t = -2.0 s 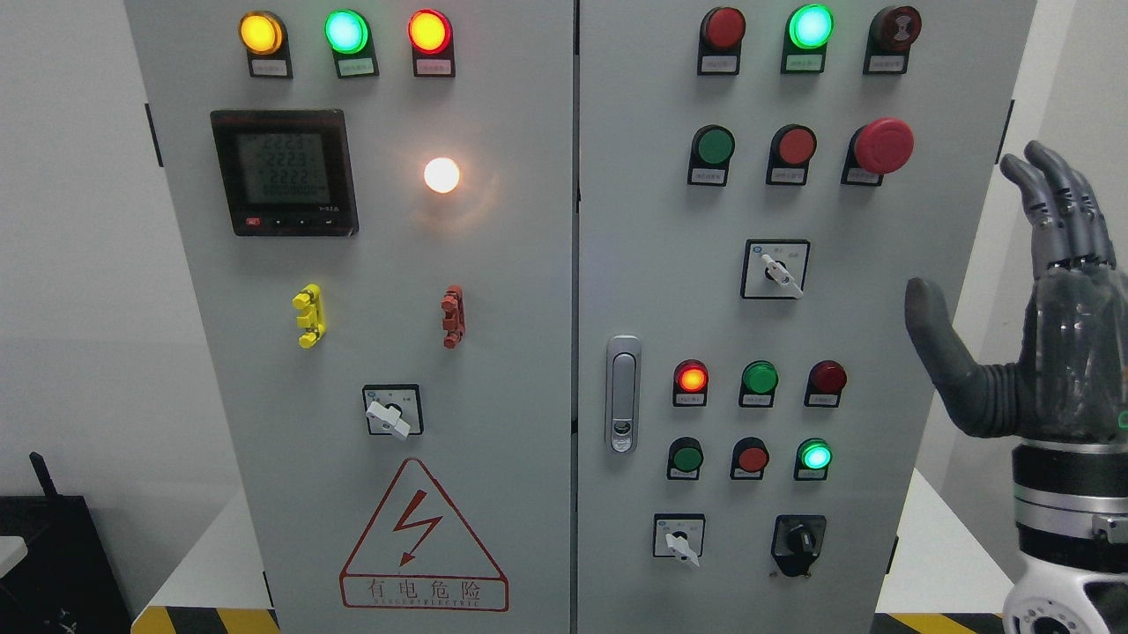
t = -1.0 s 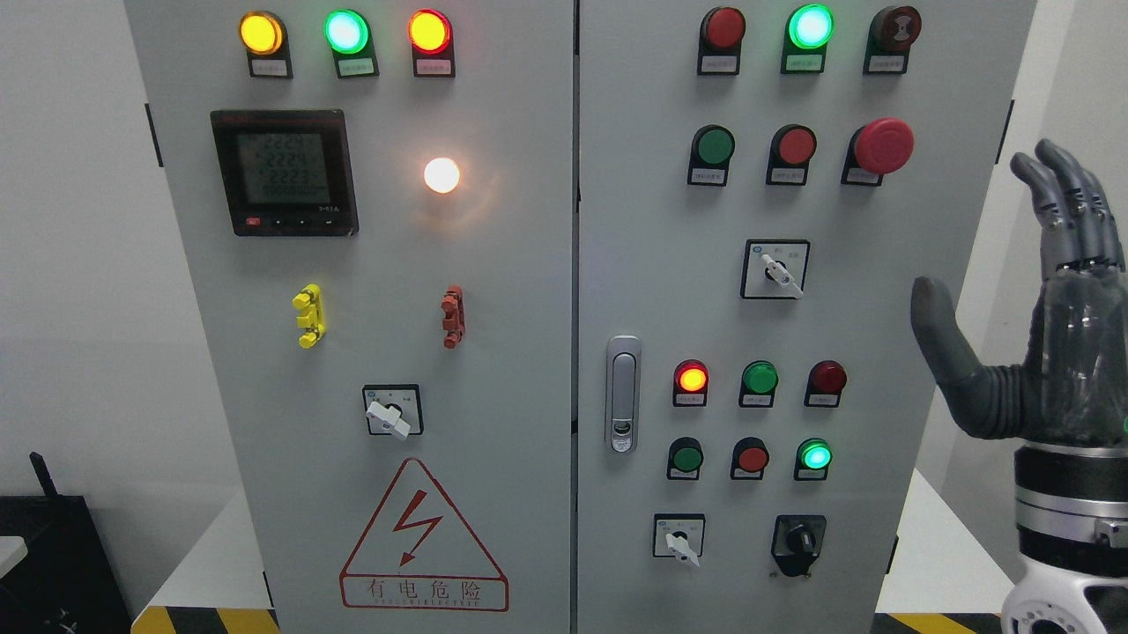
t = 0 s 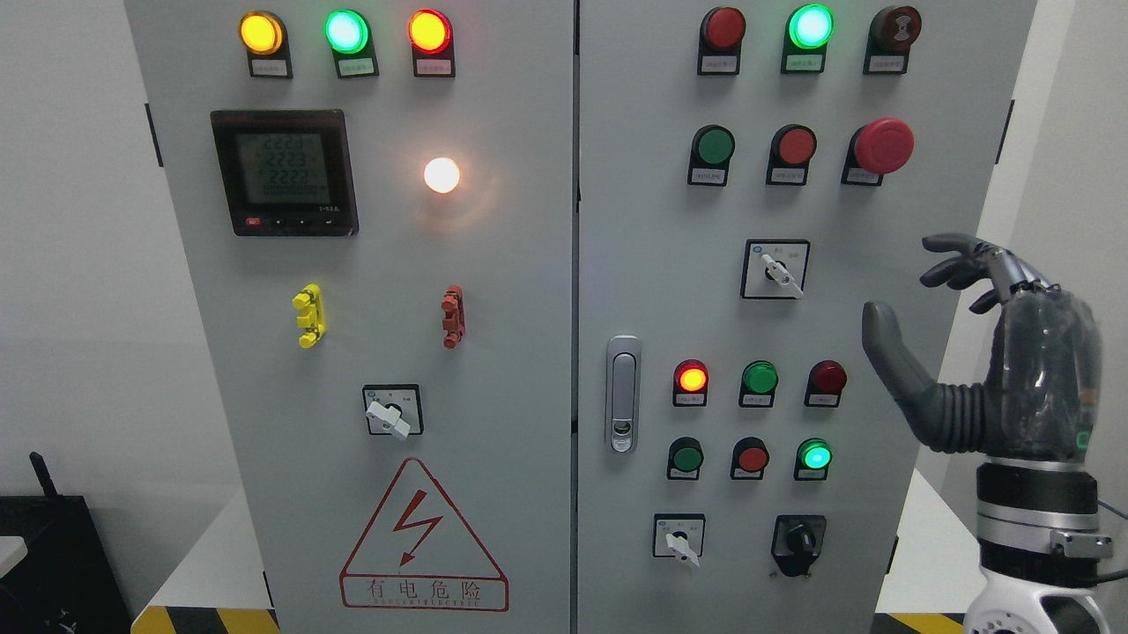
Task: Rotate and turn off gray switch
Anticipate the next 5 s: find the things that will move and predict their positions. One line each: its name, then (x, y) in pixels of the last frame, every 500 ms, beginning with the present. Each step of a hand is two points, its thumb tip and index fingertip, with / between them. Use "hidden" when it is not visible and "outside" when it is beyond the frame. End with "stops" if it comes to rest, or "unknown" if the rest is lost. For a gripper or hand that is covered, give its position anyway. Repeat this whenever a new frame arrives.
gray five-fingered robot hand: (874, 305)/(925, 243) (837, 315)/(880, 289) (812, 306)/(856, 290) (781, 300)/(829, 288) (762, 295)/(813, 281) (751, 293)/(802, 283) (748, 289)/(797, 285) (747, 284)/(794, 285) (747, 280)/(793, 284) (749, 276)/(795, 284) (754, 273)/(797, 284)

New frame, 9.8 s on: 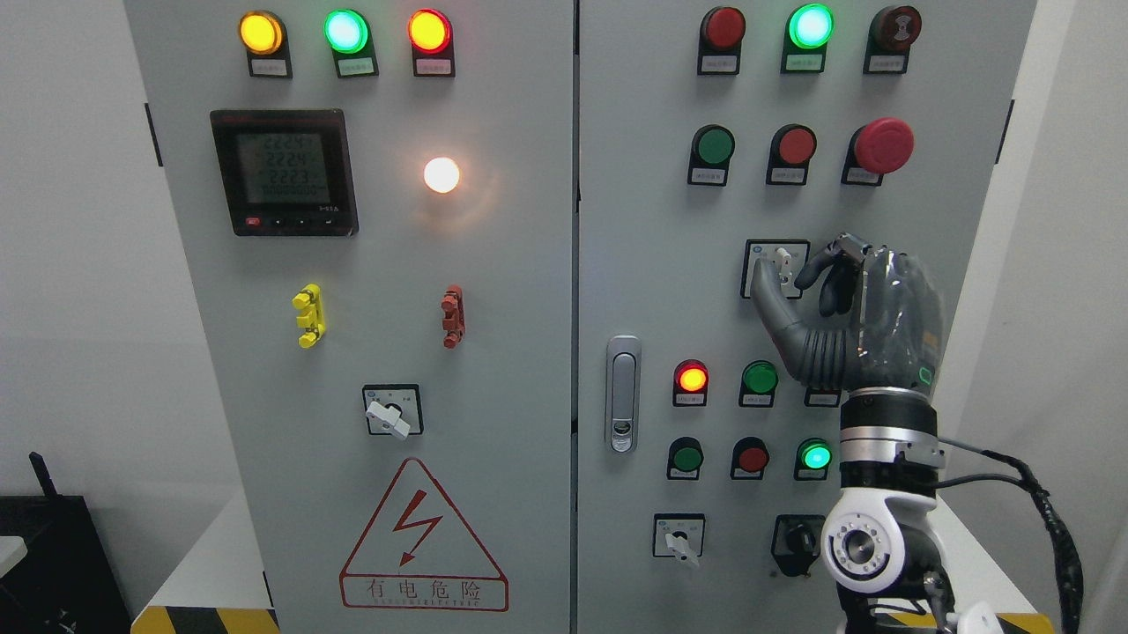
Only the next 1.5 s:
gray five-fingered robot hand: (763, 262)/(798, 285) (777, 252)/(811, 276) (785, 293)/(810, 273) (793, 335)/(809, 269)

